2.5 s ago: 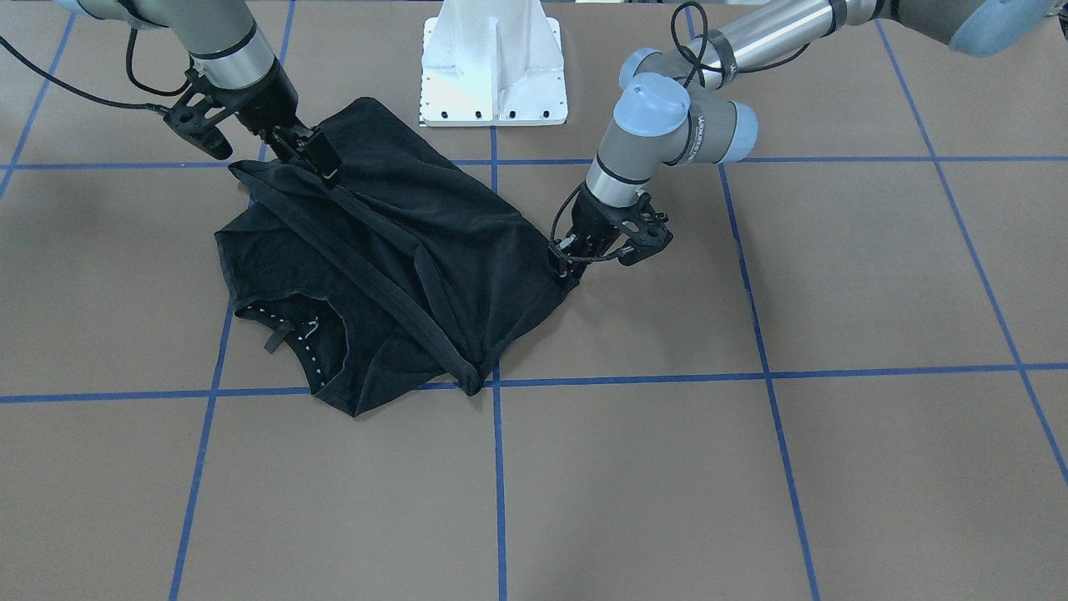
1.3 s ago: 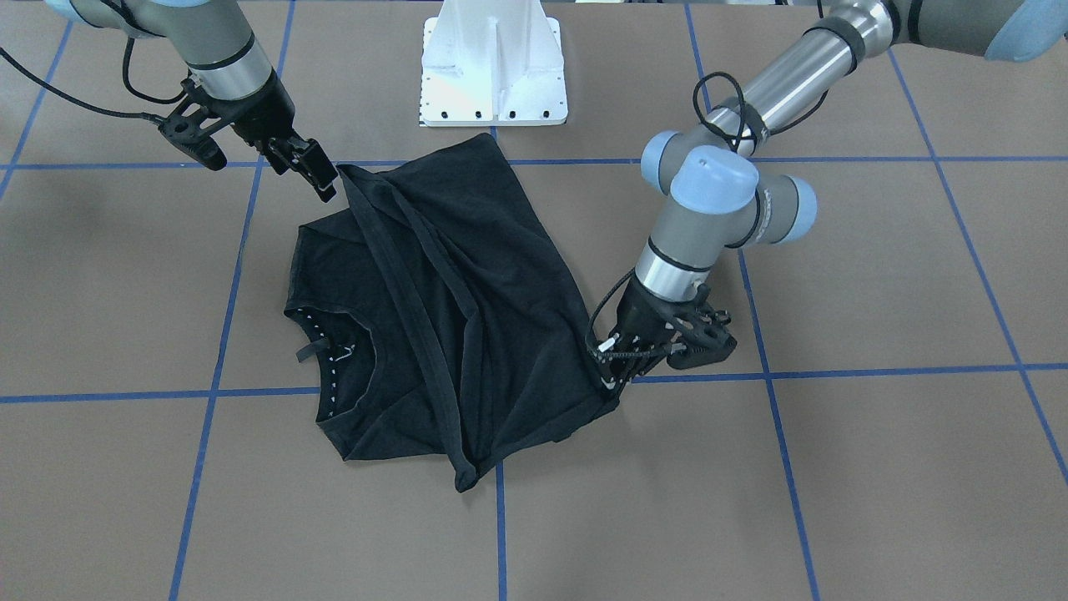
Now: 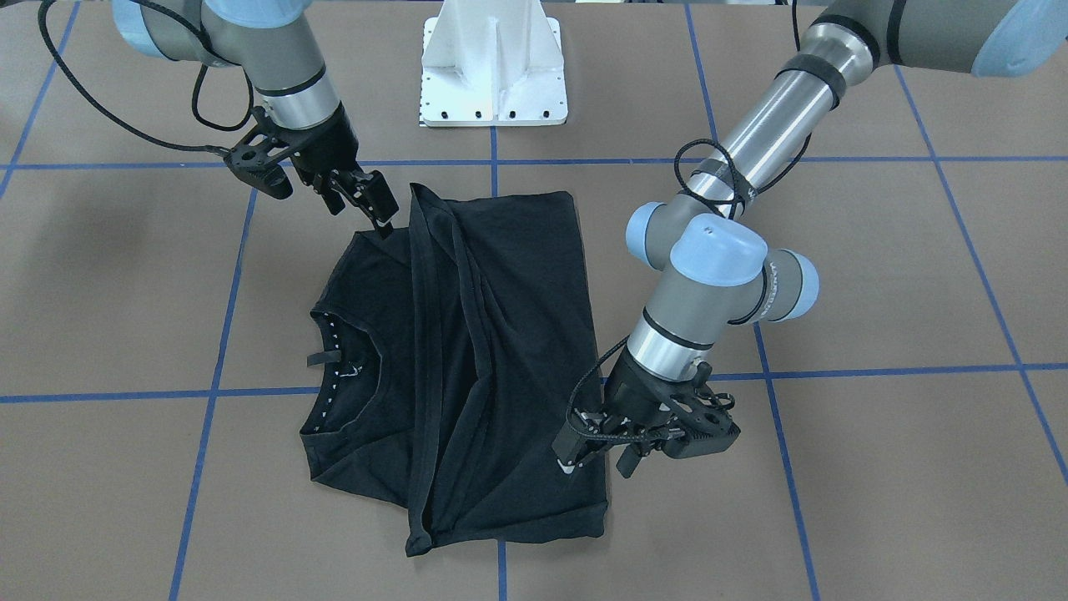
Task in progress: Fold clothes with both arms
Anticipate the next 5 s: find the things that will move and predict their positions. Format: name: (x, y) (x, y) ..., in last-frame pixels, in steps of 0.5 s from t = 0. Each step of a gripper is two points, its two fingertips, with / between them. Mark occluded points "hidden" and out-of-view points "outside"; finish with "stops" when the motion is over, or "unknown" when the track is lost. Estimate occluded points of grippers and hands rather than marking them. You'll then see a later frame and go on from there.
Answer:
robot's left gripper: (617, 478)/(566, 487) (654, 401)/(601, 404) (702, 369)/(649, 367) (729, 349)/(677, 352) (744, 336)/(693, 341) (745, 336)/(695, 341) (745, 337)/(695, 342) (742, 336)/(693, 342) stops
robot's right gripper: (387, 237)/(343, 214) (426, 217)/(379, 207) (426, 195)/(388, 204) (432, 179)/(399, 195) (430, 184)/(404, 198) (433, 190)/(411, 203) (428, 200)/(423, 202) (408, 215)/(407, 216) (359, 217)/(359, 217) (351, 202)/(349, 202) (357, 199)/(341, 202)

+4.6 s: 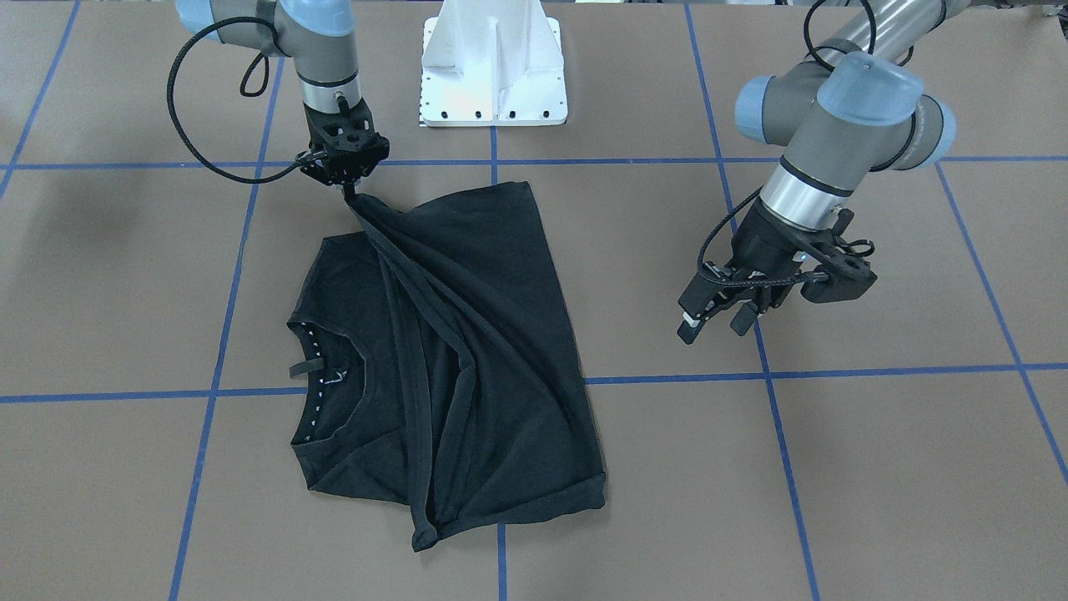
robot's left gripper: (734, 334)/(685, 340) (735, 336)/(687, 343) (736, 338)/(688, 346) (737, 343)/(689, 352) (738, 344)/(690, 353) (738, 344)/(690, 353) (738, 343)/(690, 352) (736, 342)/(689, 351) (737, 343)/(689, 351) (702, 318)/(663, 329) (603, 237)/(576, 249)
robot's right gripper: (353, 198)/(349, 199) (357, 203)/(338, 206) (371, 227)/(348, 225) (370, 239)/(335, 228) (364, 248)/(328, 236) (358, 255)/(324, 244) (353, 257)/(325, 246) (348, 256)/(329, 249) (342, 252)/(340, 251) (336, 237)/(334, 237) (333, 231)/(332, 230)

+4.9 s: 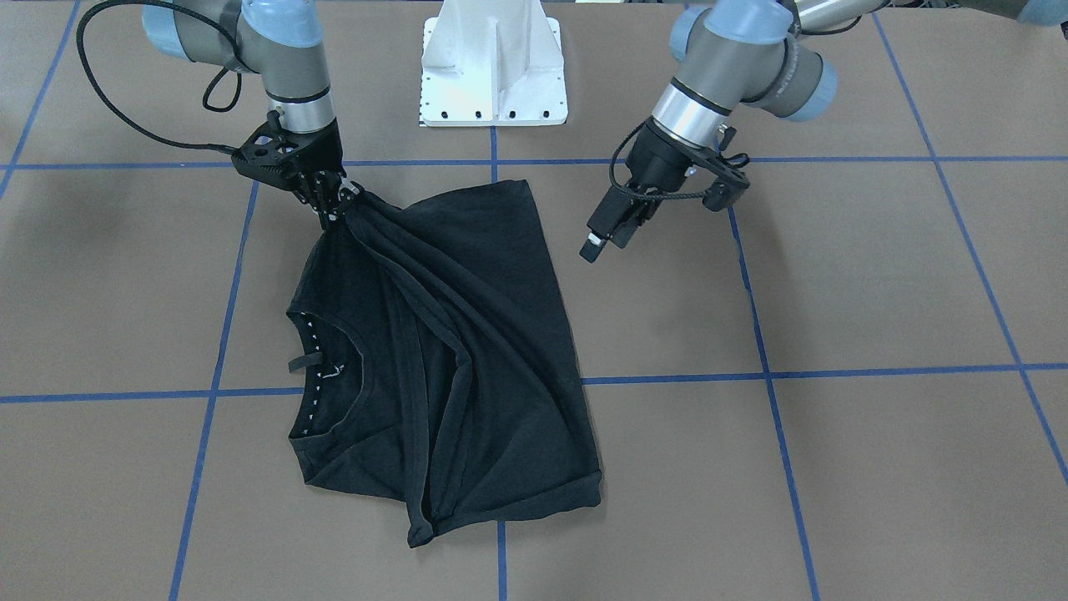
black T-shirt: (446, 357) (446, 357) (446, 357) (446, 357) (445, 353) (443, 348) (443, 344) (450, 345) (456, 358) (462, 388) (468, 419)
robot's left gripper: (616, 250)/(587, 262) (563, 197)/(539, 213) (543, 194)/(519, 211) (536, 197)/(514, 212) (527, 194)/(510, 206) (516, 193)/(515, 194) (510, 164)/(509, 164) (552, 204)/(551, 204) (598, 334)/(597, 334) (627, 475)/(624, 478) (670, 484)/(635, 513)
robot's right gripper: (333, 231)/(332, 230) (333, 231)/(331, 230) (334, 230)/(332, 230) (335, 230)/(333, 229) (335, 229)/(334, 229) (335, 230)/(333, 229) (331, 209)/(330, 208) (341, 231)/(339, 230) (331, 310)/(329, 309) (345, 423)/(339, 420) (352, 461)/(298, 439)

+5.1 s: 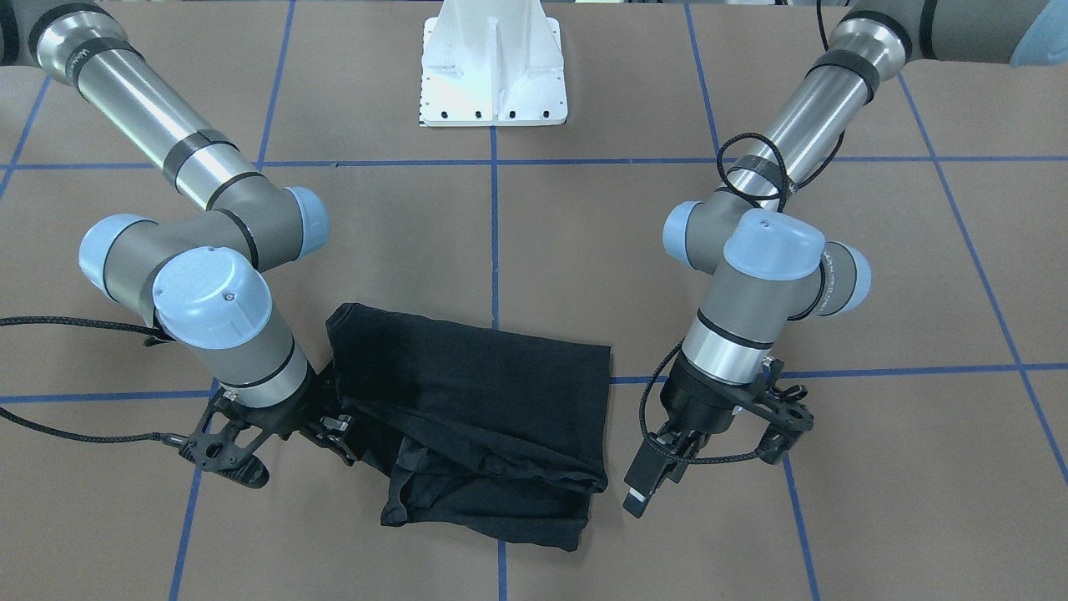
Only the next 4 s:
robot's left gripper: (670, 481)/(634, 511) (728, 416)/(675, 421) (899, 338)/(826, 323) outside/(1014, 244) outside outside outside stops
robot's right gripper: (350, 459)/(294, 437) (283, 416)/(218, 399) (113, 379)/(31, 376) outside outside outside outside outside outside

